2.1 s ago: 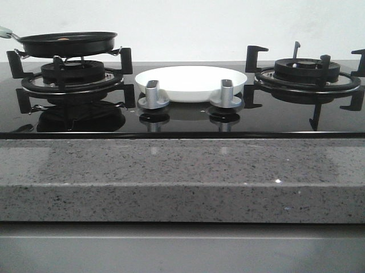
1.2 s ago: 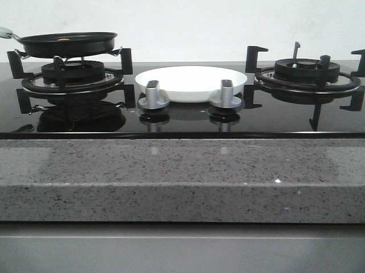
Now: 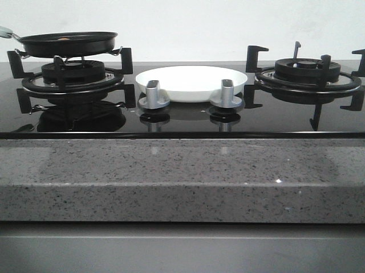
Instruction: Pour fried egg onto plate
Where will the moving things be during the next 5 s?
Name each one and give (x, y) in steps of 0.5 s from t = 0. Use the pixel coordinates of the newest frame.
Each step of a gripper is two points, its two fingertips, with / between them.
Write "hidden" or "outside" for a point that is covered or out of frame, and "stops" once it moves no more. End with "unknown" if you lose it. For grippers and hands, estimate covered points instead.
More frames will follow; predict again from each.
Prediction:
white plate: (191, 84) (191, 84) (191, 84) (191, 84) (191, 84) (191, 84) (191, 84) (191, 84) (190, 83) (190, 77) (196, 32)
robot's right gripper: outside outside outside outside outside (244, 11)/(264, 10) (237, 55)/(248, 54) (231, 71)/(242, 70) (230, 73)/(238, 72) (233, 61)/(234, 61) (245, 8)/(247, 8)

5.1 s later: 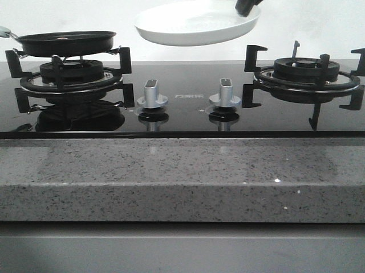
white plate: (197, 22) (193, 64) (193, 73) stops
small black frying pan: (66, 44) (66, 44) (66, 44) (66, 44) (66, 44) (66, 44) (66, 43) (66, 41) (77, 28) (106, 0) (147, 1)
fried egg: (63, 42) (63, 42) (63, 42) (63, 42) (63, 42) (63, 42) (63, 41) (62, 39) (77, 27) (114, 0) (148, 4)
robot's right gripper: (247, 6)/(249, 7) (249, 45)/(250, 45) (249, 52)/(251, 52) stops

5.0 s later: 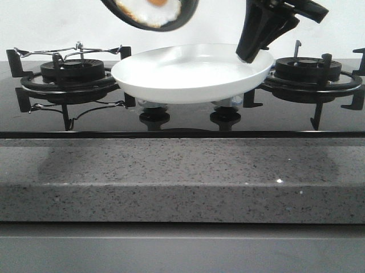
small black frying pan: (148, 1) (164, 6) (163, 7) (152, 6) (156, 4) (128, 0) (84, 7) (69, 41) stops
fried egg: (148, 5) (161, 9) (167, 12) (168, 13) (181, 69) stops

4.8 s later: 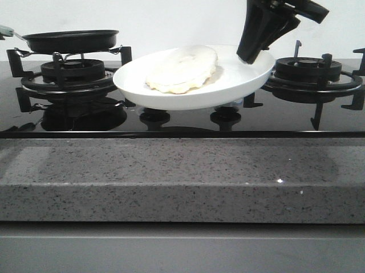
white plate: (194, 77) (194, 77) (194, 77) (193, 76) (192, 63) (193, 55) (194, 82) stops
fried egg: (182, 70) (182, 70) (182, 70) (181, 69) (182, 56) (186, 50) (186, 77) stops
robot's right gripper: (249, 53)/(251, 54) (249, 53)/(251, 54) (249, 53)/(251, 54) (249, 53)/(251, 54) (246, 38)/(247, 38) (243, 45)/(244, 45) (242, 71)/(245, 72) (239, 52)/(248, 55) (251, 38)/(251, 38) outside outside

